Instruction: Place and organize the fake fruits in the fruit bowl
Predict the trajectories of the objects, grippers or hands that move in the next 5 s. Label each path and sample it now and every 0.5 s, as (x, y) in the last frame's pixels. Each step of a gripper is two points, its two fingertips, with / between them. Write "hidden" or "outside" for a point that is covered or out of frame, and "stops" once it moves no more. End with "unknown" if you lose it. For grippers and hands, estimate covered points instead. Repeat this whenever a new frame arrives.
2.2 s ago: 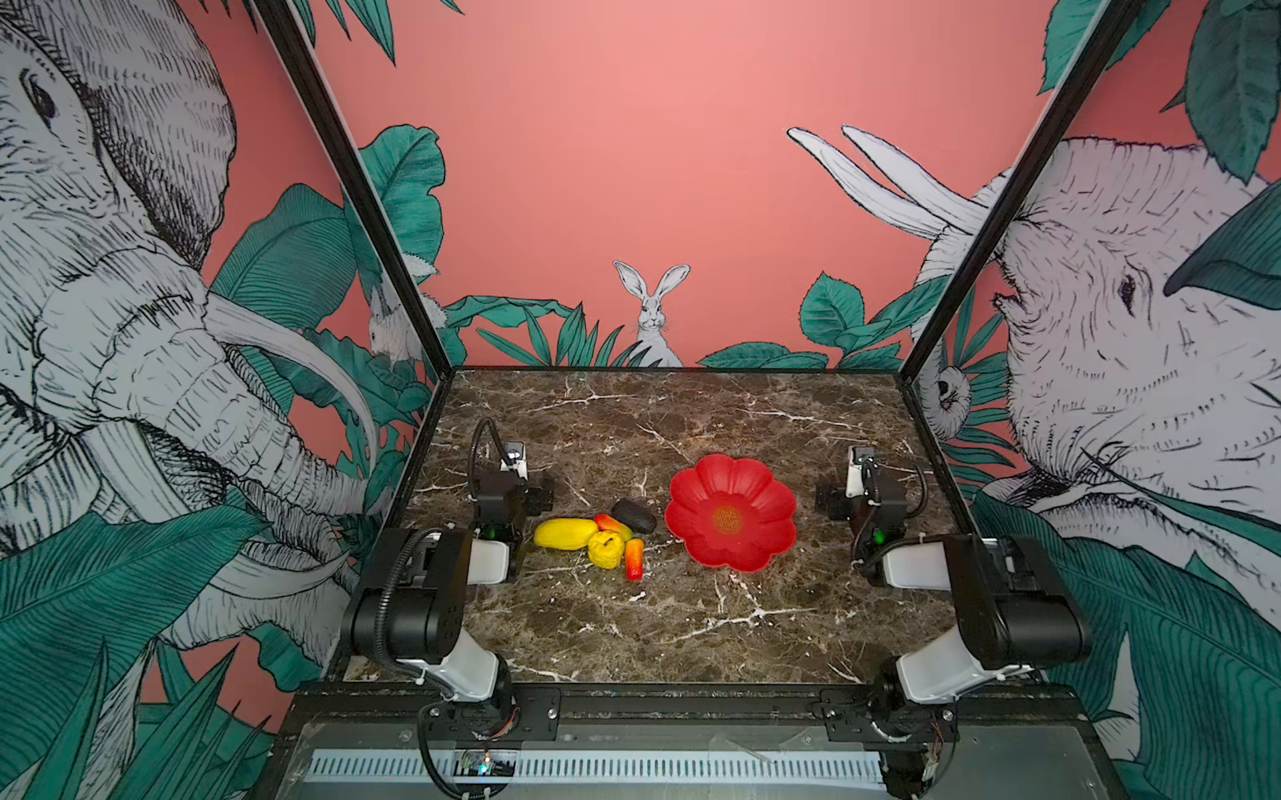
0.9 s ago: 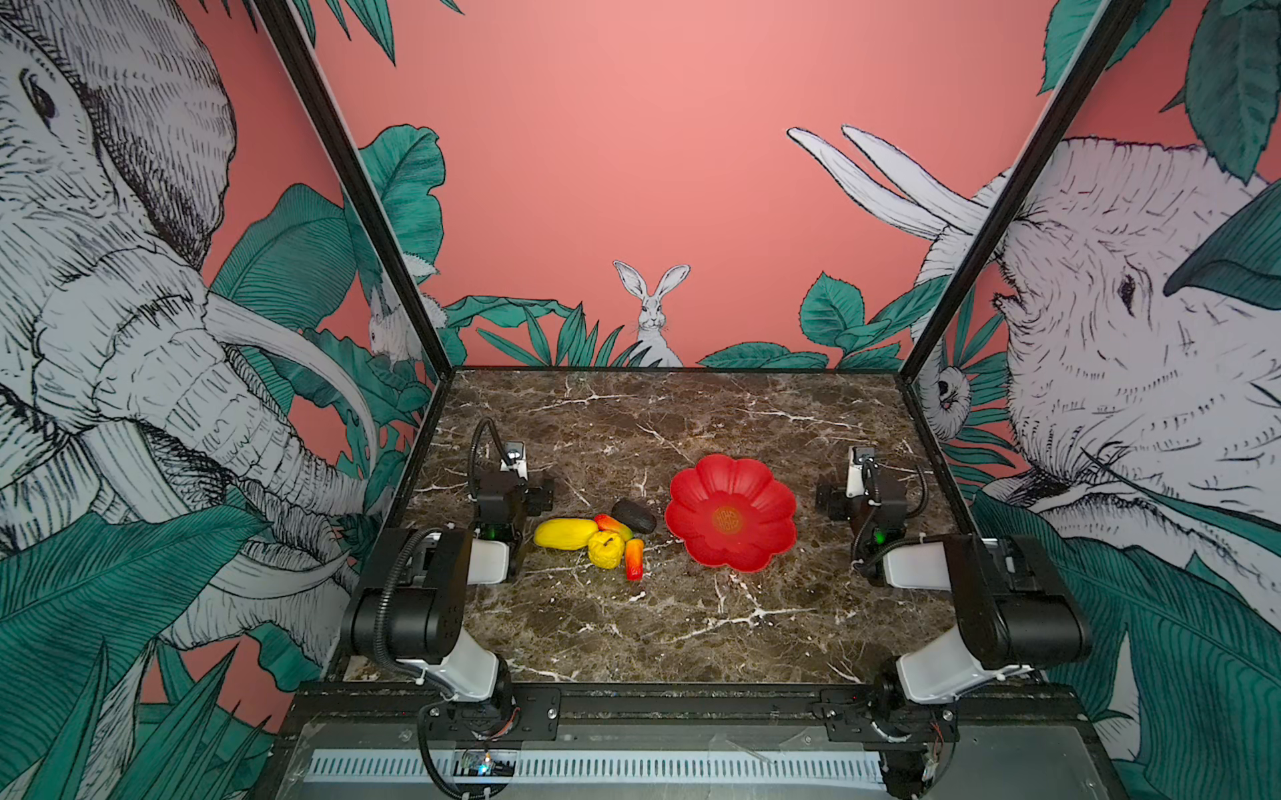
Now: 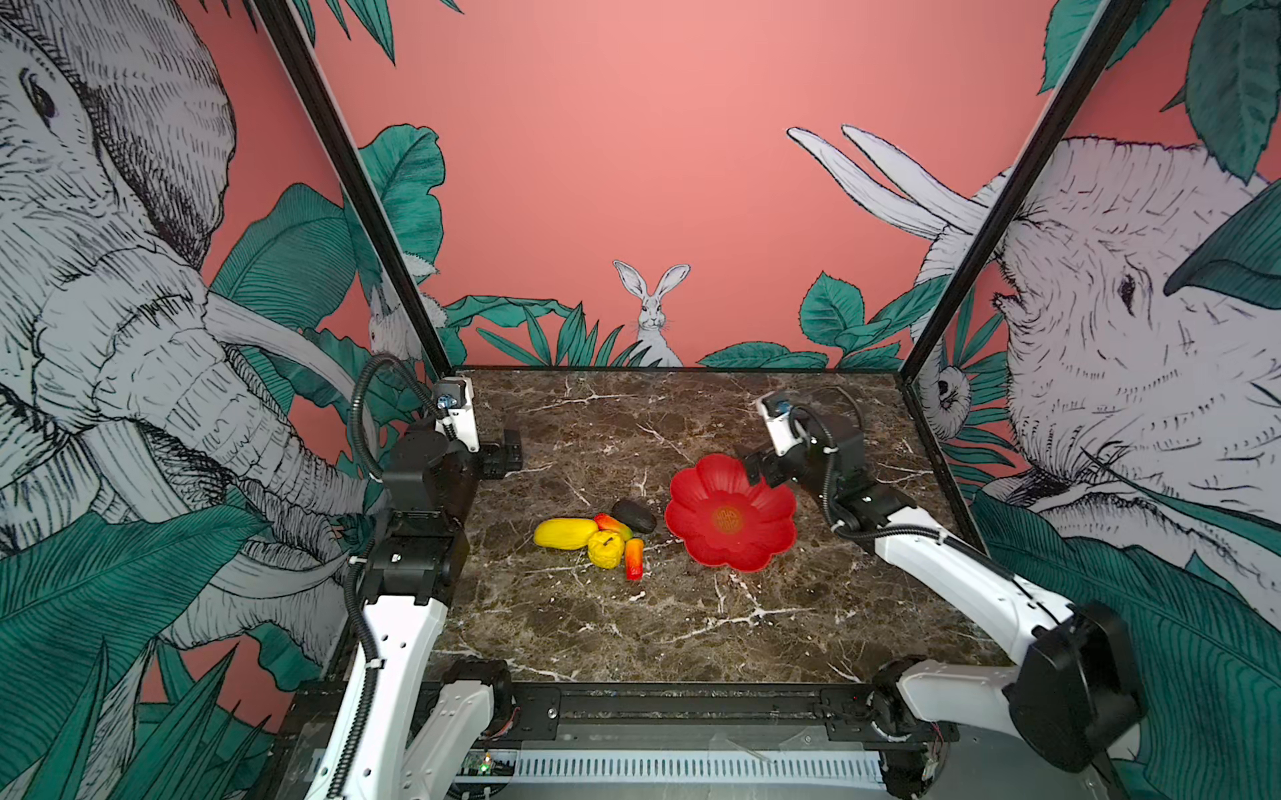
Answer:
dark avocado: (634, 516) (634, 516) (634, 516) (636, 512) (665, 469) (734, 492) (747, 498) (747, 501) hidden hidden hidden
left gripper: (440, 430)/(512, 430) (478, 469)/(538, 472) (486, 479)/(541, 483) stops
right gripper: (739, 458)/(789, 438) (647, 507)/(682, 477) (622, 525)/(649, 498) (628, 524)/(645, 502) (655, 481)/(673, 459) (724, 503)/(744, 484) (737, 508)/(759, 490) (721, 486)/(754, 460) (613, 528)/(642, 494) (569, 538)/(594, 503) (556, 542)/(576, 510)

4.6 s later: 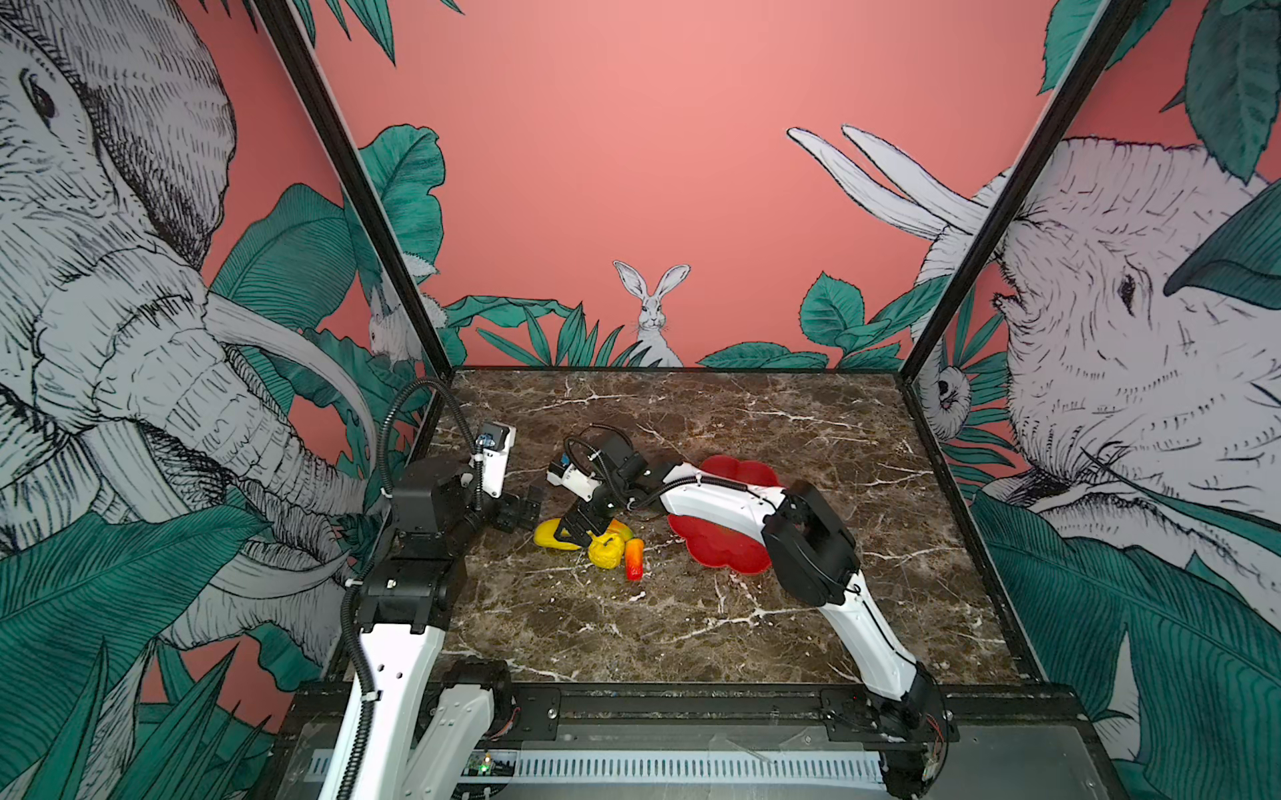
long yellow fruit: (566, 534) (567, 533) (570, 521) (598, 491) (708, 513) (728, 509) (730, 511) (731, 512) hidden hidden hidden
right gripper: (558, 540)/(582, 504) (557, 541)/(576, 511) (562, 528)/(576, 506) (591, 493)/(607, 473) (702, 515)/(721, 497) (720, 515)/(740, 497) (712, 504)/(746, 477) (645, 530)/(674, 497) (598, 558)/(624, 524) (598, 559)/(620, 533) (600, 556)/(621, 536)

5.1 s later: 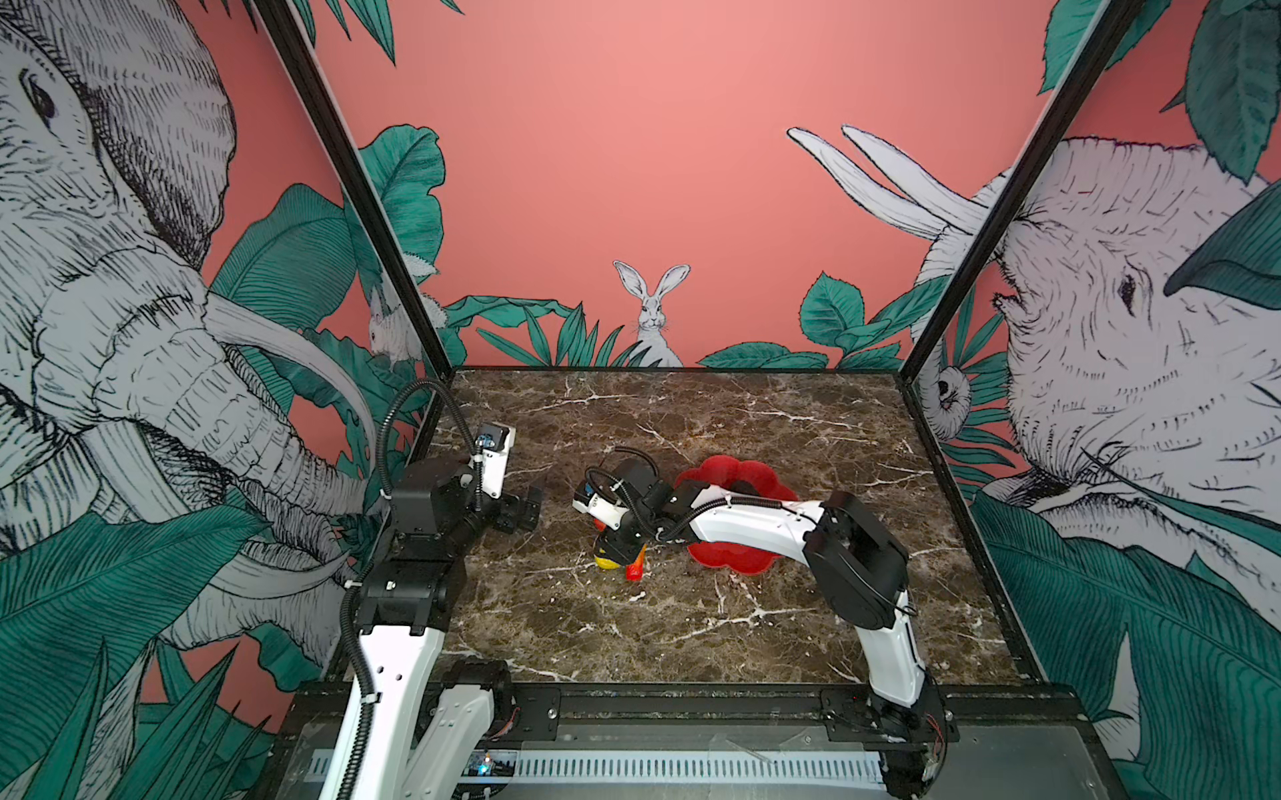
round yellow fruit: (611, 550) (634, 504) (713, 512) (704, 514) stops
small red-orange mango: (612, 526) (612, 526) (612, 526) (612, 526) (612, 526) (612, 526) (612, 526) (612, 526) (628, 516) (727, 469) (784, 500)
right gripper: (601, 556)/(621, 536) (624, 508)/(647, 486) (701, 514)/(725, 494) (690, 516)/(716, 496) (680, 501)/(715, 475) (624, 524)/(654, 491) (605, 537)/(629, 504) (607, 537)/(622, 516) (624, 526)/(637, 508) (723, 475)/(739, 463) (773, 498)/(794, 496)

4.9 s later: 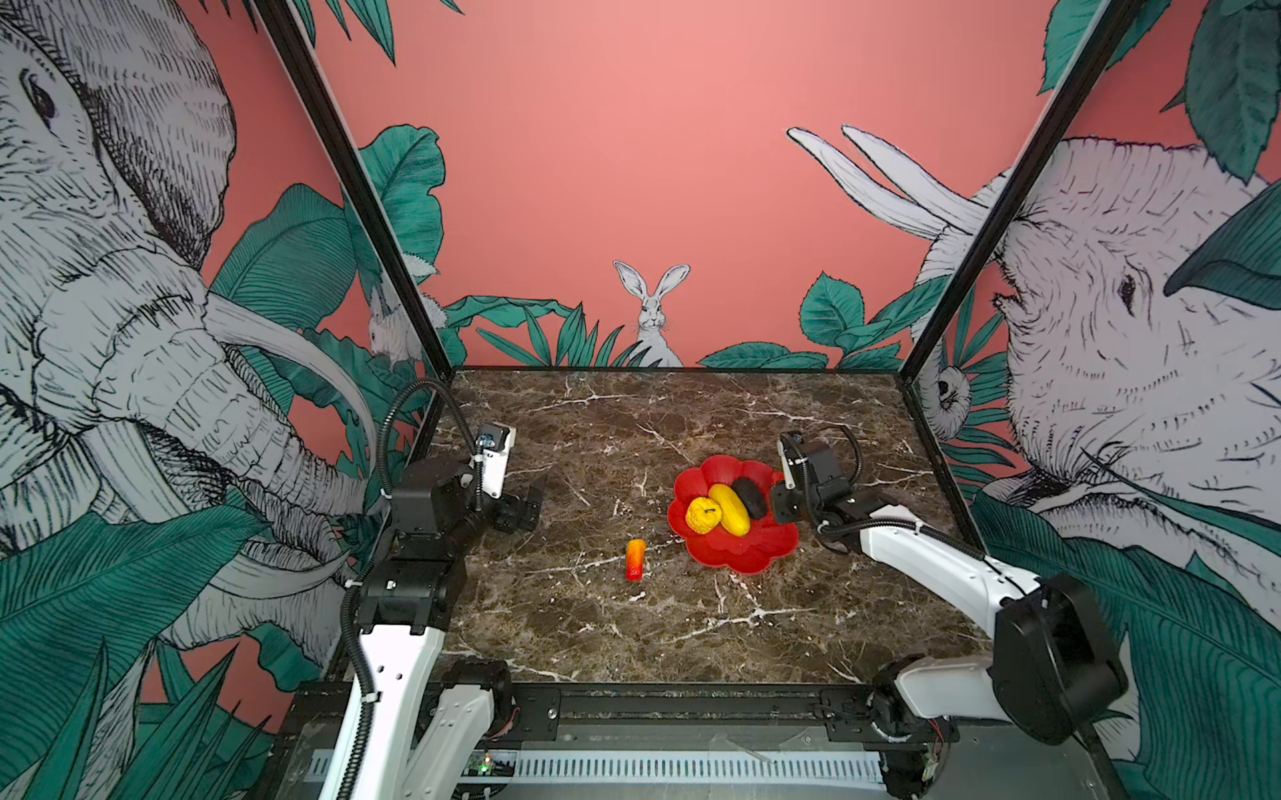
small red-orange mango: (634, 560) (634, 560) (634, 560) (634, 560) (634, 560) (634, 560) (634, 560) (634, 558) (655, 537) (735, 551) (742, 549)
right gripper: (775, 498)/(795, 496) (766, 501)/(789, 497) (756, 491)/(796, 485) (693, 515)/(731, 489) (633, 566)/(664, 532) (621, 570)/(651, 544) (622, 565)/(646, 550) (622, 562)/(643, 550) (651, 545)/(665, 528) (735, 559)/(741, 539) (741, 559)/(747, 539)

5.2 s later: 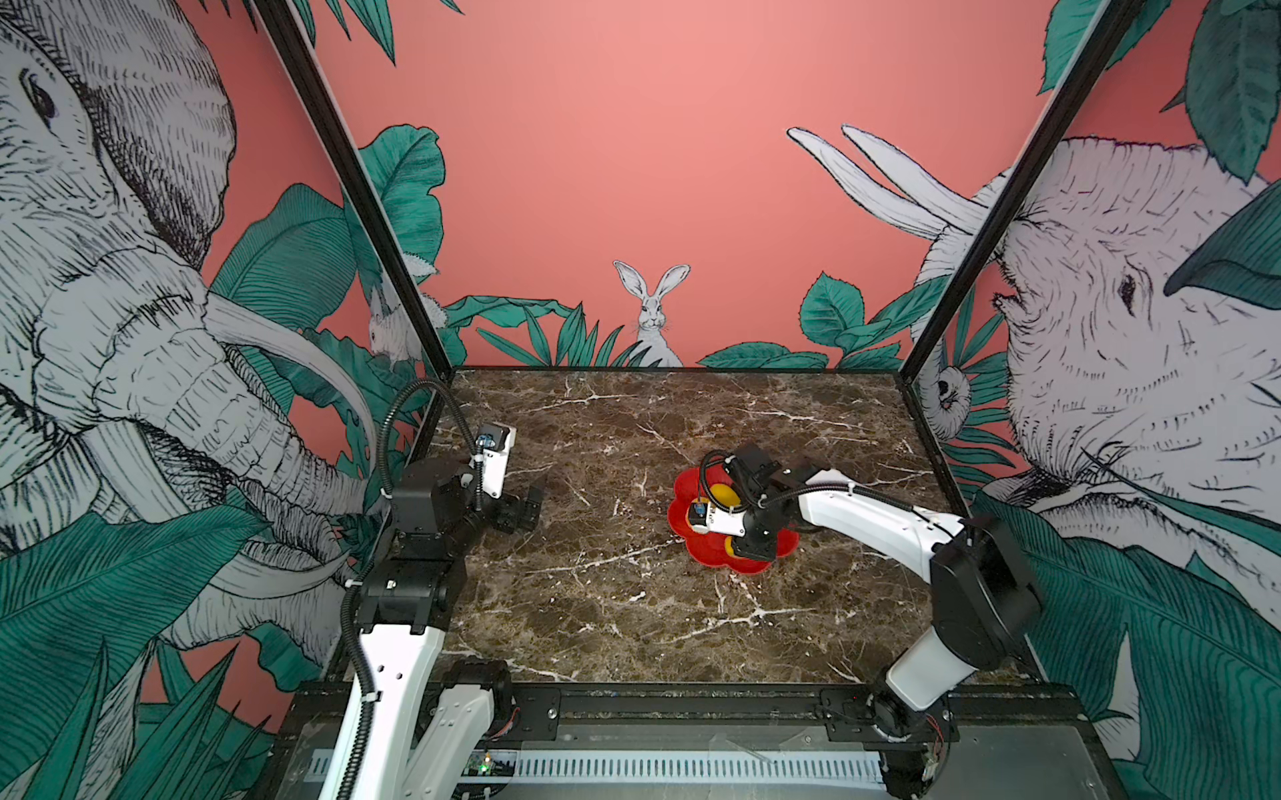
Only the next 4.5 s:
right gripper: (741, 558)/(747, 538) (737, 556)/(743, 536) (734, 556)/(743, 526) (750, 539)/(769, 503) (821, 488)/(877, 479) (827, 498)/(886, 499) (821, 496)/(877, 498) (822, 483)/(878, 484) stops

